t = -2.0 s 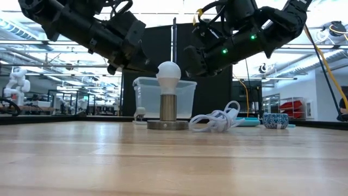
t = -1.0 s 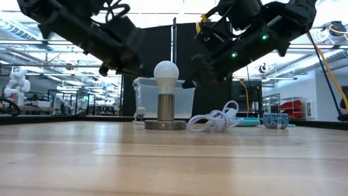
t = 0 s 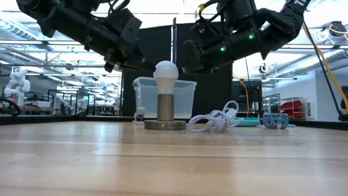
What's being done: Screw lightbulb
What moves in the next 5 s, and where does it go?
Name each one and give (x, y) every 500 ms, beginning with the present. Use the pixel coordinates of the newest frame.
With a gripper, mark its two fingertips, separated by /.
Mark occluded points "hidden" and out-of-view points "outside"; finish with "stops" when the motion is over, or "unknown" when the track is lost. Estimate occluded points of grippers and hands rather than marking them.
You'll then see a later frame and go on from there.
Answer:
white lightbulb: (166, 76) (165, 76) (163, 76) (163, 76) (163, 76) (161, 76) (159, 75) stops
metal lamp base: (165, 115) (164, 115) (164, 115) (163, 115) (163, 115) (161, 115) (159, 115) stops
bundled white power cord: (215, 119) (215, 119) (214, 119) (214, 119) (214, 119) (211, 119) stops
robot's left gripper: (154, 68)/(154, 68) (149, 74)/(149, 74) (146, 79)/(146, 79) (146, 60)/(146, 60) (149, 68)/(149, 68) (149, 78)/(149, 78) (149, 80)/(149, 80) (148, 60)/(148, 60) (142, 50)/(142, 50) (149, 67)/(149, 67) (150, 69)/(150, 69)
robot's right gripper: (172, 71)/(172, 71) (172, 72)/(172, 72) (175, 82)/(175, 82) (178, 83)/(178, 83) (172, 73)/(172, 73) (171, 72)/(171, 72) (172, 77)/(172, 77) (174, 79)/(174, 79) (169, 69)/(169, 69) (165, 61)/(165, 61) (163, 71)/(163, 71)

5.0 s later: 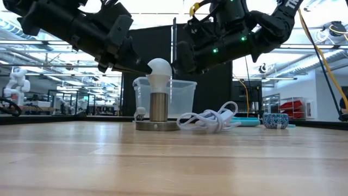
white lightbulb: (159, 74) (153, 73) (147, 71) (144, 70) (146, 70) (149, 71) (151, 71) (148, 71) stops
metal lamp base: (158, 114) (152, 114) (145, 114) (142, 114) (144, 114) (146, 114) (149, 114) (148, 114) (143, 114) stops
bundled white power cord: (209, 119) (164, 119) (119, 118) (93, 118) (93, 118) (94, 118) (95, 118) (87, 118) (74, 116) stops
robot's left gripper: (150, 69)/(150, 69) (148, 74)/(148, 74) (140, 80)/(140, 80) (140, 74)/(140, 74) (135, 54)/(135, 54) (135, 54)/(135, 54) (142, 70)/(142, 70) (138, 80)/(138, 80) (135, 73)/(135, 73) (127, 44)/(127, 44) (135, 61)/(135, 61)
robot's right gripper: (163, 71)/(163, 71) (162, 71)/(162, 71) (160, 69)/(160, 69) (164, 79)/(164, 79) (162, 71)/(162, 71) (160, 70)/(160, 70) (159, 68)/(159, 68) (160, 69)/(160, 69) (164, 82)/(164, 82) (160, 67)/(160, 67) (158, 62)/(158, 62)

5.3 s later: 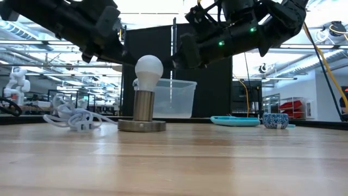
white lightbulb: (148, 72) (141, 70) (142, 70) (144, 72) (146, 73) (150, 74) (156, 75) (162, 76) (166, 76) (170, 76) (170, 76)
metal lamp base: (142, 114) (139, 114) (140, 114) (142, 114) (145, 114) (149, 114) (155, 115) (161, 115) (165, 115) (168, 115) (169, 115)
bundled white power cord: (77, 116) (123, 118) (131, 117) (131, 117) (129, 117) (128, 116) (130, 116) (131, 116) (132, 116) stops
robot's left gripper: (138, 64)/(138, 64) (136, 67)/(136, 67) (128, 39)/(128, 39) (133, 61)/(133, 61) (132, 72)/(132, 72) (129, 82)/(129, 82) (132, 107)/(132, 107) (152, 110)/(152, 110) (155, 107)/(155, 107) (159, 106)/(159, 106) (151, 71)/(151, 71)
robot's right gripper: (159, 64)/(159, 64) (159, 68)/(159, 68) (162, 73)/(162, 73) (155, 61)/(155, 61) (155, 65)/(155, 65) (162, 80)/(162, 80) (165, 86)/(165, 86) (169, 92)/(169, 92) (180, 110)/(180, 110) (190, 121)/(190, 121) (201, 126)/(201, 126)

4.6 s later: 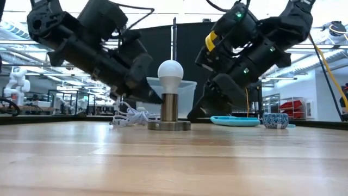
robot's left gripper: (160, 101)/(160, 101) (146, 69)/(146, 69) (131, 85)/(132, 85) (135, 96)/(142, 93) (141, 94)/(149, 90) (142, 94)/(150, 91) (146, 93)/(146, 93) (146, 37)/(147, 37) (104, 36)/(104, 36) (104, 52)/(104, 52) (120, 59)/(120, 59)
robot's right gripper: (187, 118)/(187, 118) (204, 125)/(204, 125) (199, 100)/(199, 100) (186, 84)/(189, 88) (180, 90)/(185, 93) (181, 91)/(185, 92) (190, 88)/(191, 87) (190, 85)/(190, 85) (190, 87)/(190, 87) (189, 85)/(189, 85) (188, 82)/(188, 82)

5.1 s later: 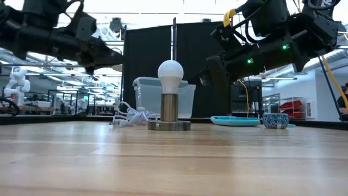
robot's left gripper: (127, 59)/(127, 59) (134, 79)/(135, 78) (137, 84)/(139, 82) (155, 94)/(159, 91) (156, 107)/(162, 105) (156, 110)/(159, 109) (156, 95)/(156, 95) (150, 81)/(150, 81) (146, 85)/(146, 85) (142, 81)/(142, 81) (139, 82)/(139, 82)
robot's right gripper: (188, 81)/(188, 81) (184, 72)/(184, 72) (183, 76)/(187, 76) (186, 91)/(192, 90) (190, 103)/(197, 102) (187, 98)/(191, 96) (189, 97)/(189, 97) (188, 93)/(188, 93) (188, 94)/(188, 94) (189, 97)/(189, 97) (190, 97)/(190, 97)

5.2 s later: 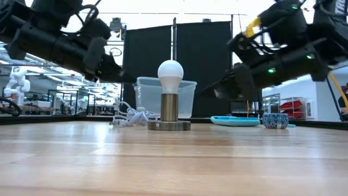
white lightbulb: (170, 76) (170, 76) (170, 76) (173, 76) (181, 77) stops
metal lamp base: (169, 115) (169, 115) (169, 115) (172, 115) (181, 115) stops
bundled white power cord: (134, 116) (134, 116) (134, 116) (136, 117) (140, 117) stops
robot's left gripper: (136, 79)/(136, 79) (138, 79)/(138, 79) (146, 104)/(151, 101) (166, 114)/(176, 112) (178, 114)/(189, 112) (179, 110)/(190, 107) (185, 106)/(196, 104) (186, 108)/(194, 108) stops
robot's right gripper: (199, 94)/(199, 94) (193, 71)/(193, 71) (191, 69)/(194, 71) (190, 68)/(195, 71) (190, 70)/(195, 72) (190, 69)/(195, 72) (190, 69)/(195, 72) (192, 71)/(198, 73) (183, 65)/(193, 70) (181, 58)/(191, 62) (182, 65)/(196, 68)

